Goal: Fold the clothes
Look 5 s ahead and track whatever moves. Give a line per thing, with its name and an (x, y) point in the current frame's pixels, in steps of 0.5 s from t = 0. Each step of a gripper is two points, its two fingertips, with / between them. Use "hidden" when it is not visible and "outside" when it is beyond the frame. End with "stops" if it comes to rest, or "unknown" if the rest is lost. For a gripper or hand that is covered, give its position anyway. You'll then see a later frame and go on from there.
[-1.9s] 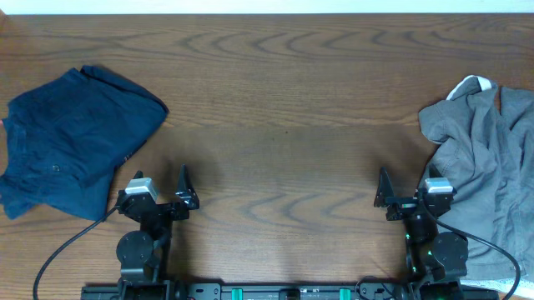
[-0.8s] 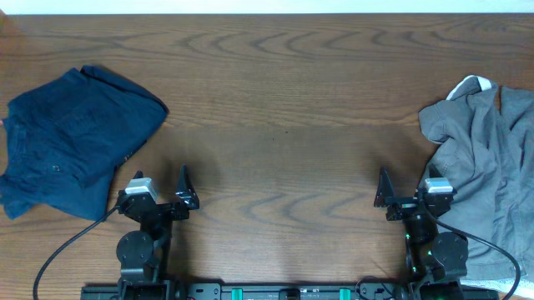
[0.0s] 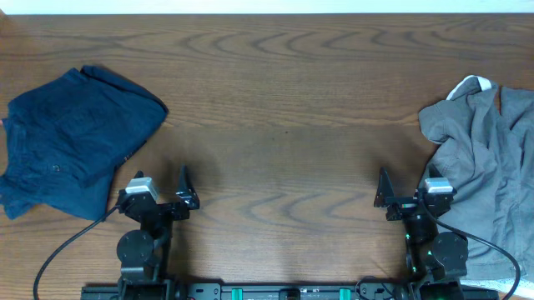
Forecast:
grey shorts: (486, 177) (486, 177) (486, 177) (486, 177) (478, 169) (441, 139) (417, 136) (407, 135) (398, 133) (351, 122) (305, 111)
robot's left gripper: (144, 172)/(185, 167) (151, 178)/(191, 172) (150, 173)/(191, 164) (152, 174)/(193, 165) (152, 172)/(193, 163) (150, 150)/(191, 141) (156, 148)/(194, 136) (232, 151)/(264, 147) (288, 167)/(309, 169) (267, 125)/(268, 125) (197, 131)/(230, 116)
robot's right gripper: (383, 168)/(428, 166) (391, 173)/(438, 175) (396, 173)/(441, 180) (414, 203)/(443, 215) (421, 202)/(421, 202) (331, 106)/(336, 107) (361, 119)/(391, 132) (415, 157)/(452, 178) (418, 163)/(457, 184) (423, 170)/(463, 192) (427, 174)/(465, 200)

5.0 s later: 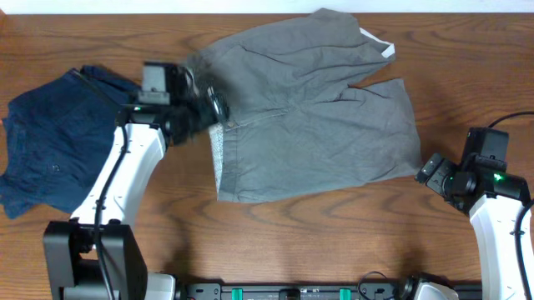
grey shorts: (305, 111) (305, 111) (305, 111) (300, 116) (294, 125) (292, 131) (296, 133) (310, 136) (305, 135) (293, 132) (293, 132)
robot's left gripper: (197, 131)/(230, 116) (191, 209)/(222, 184) (229, 205)/(246, 185) (232, 202)/(233, 201) (225, 219)/(226, 218) (224, 219)/(225, 219) (223, 200)/(224, 200) (216, 194)/(217, 193) (194, 151)/(195, 151) (171, 144)/(191, 123) (163, 167)/(189, 139)
robot's right gripper: (427, 174)/(465, 200) (421, 175)/(457, 201) (415, 176)/(451, 202) (413, 182)/(448, 209) (393, 190)/(411, 210) (402, 195)/(402, 195) (439, 169)/(439, 169) (468, 138)/(468, 138) (413, 75)/(413, 75) (357, 60)/(391, 68) (355, 97)/(390, 104)

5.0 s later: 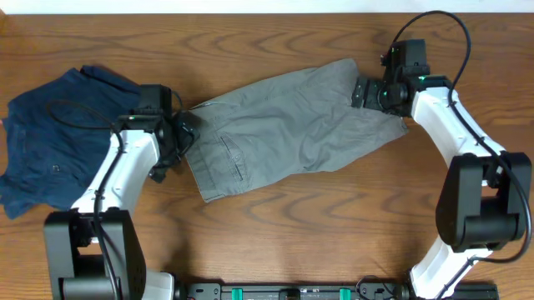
grey shorts: (293, 132) (300, 132) (299, 137) (286, 145) (270, 149) (272, 151) (287, 152) (298, 162) (298, 162) (298, 162) (306, 154)
robot's left gripper: (163, 167)/(189, 139) (197, 160)/(211, 144) (211, 170)/(212, 169) (199, 140)/(200, 140) (210, 120)/(210, 119) (212, 124)/(213, 123) (253, 127)/(254, 126) (311, 141)/(326, 137) (253, 93)/(269, 88) (253, 123)/(267, 120) (244, 189)/(245, 189)
robot's right gripper: (355, 97)/(390, 104) (362, 126)/(399, 133) (356, 103)/(380, 104) (280, 158)/(285, 156) (215, 186)/(228, 176) (322, 142)/(343, 139) (347, 169)/(357, 168) (338, 172)/(357, 171) (354, 123)/(378, 124) (306, 191)/(325, 187) (348, 139)/(377, 139)

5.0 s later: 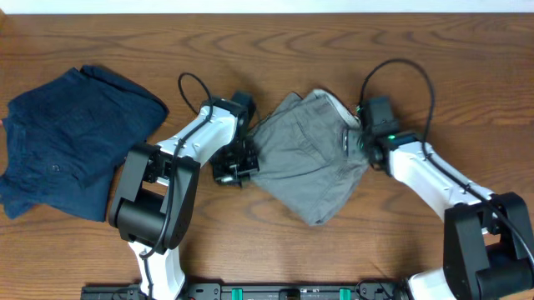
grey shorts: (306, 154) (306, 154) (306, 154) (306, 154) (296, 152) (110, 88) (77, 112) (86, 115) (88, 116) (87, 119) (85, 121)
robot's left gripper: (244, 189)/(245, 189) (245, 125)/(272, 125) (260, 106)/(290, 120) (269, 131)/(284, 137) (266, 136)/(266, 137) (91, 84)/(92, 84) (15, 139)/(30, 118) (1, 90)/(21, 65) (38, 112)/(51, 87) (38, 126)/(51, 95) (117, 79)/(141, 61)
robot's right gripper: (348, 139)/(377, 139) (342, 126)/(381, 124) (343, 143)/(383, 142) (342, 145)/(381, 144) (344, 152)/(384, 151) (345, 152)/(385, 152) (345, 153)/(385, 152) (345, 153)/(385, 153) (347, 161)/(387, 160) (346, 161)/(386, 161) (333, 128)/(371, 129)

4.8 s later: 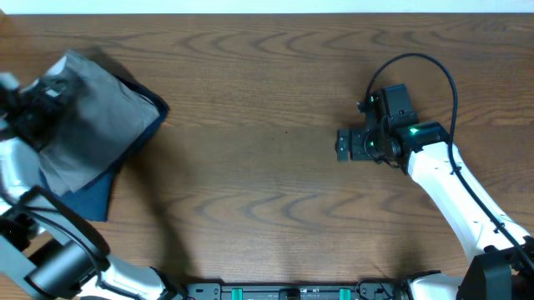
robot's left gripper: (62, 101)/(79, 75) (190, 97)/(224, 92) (187, 176)/(226, 175) (162, 177)/(206, 174) (138, 191)/(186, 191) (138, 191)/(186, 191) (138, 191)/(186, 191) (138, 191)/(186, 191) (138, 191)/(186, 191) (138, 191)/(186, 191) (133, 191)/(178, 183)
robot's right gripper: (336, 142)/(375, 142) (360, 122)/(397, 130) (377, 175)/(416, 190) (385, 165)/(427, 172) (391, 183)/(434, 188) (389, 200)/(431, 206) (381, 174)/(428, 166) (376, 172)/(422, 162) stops

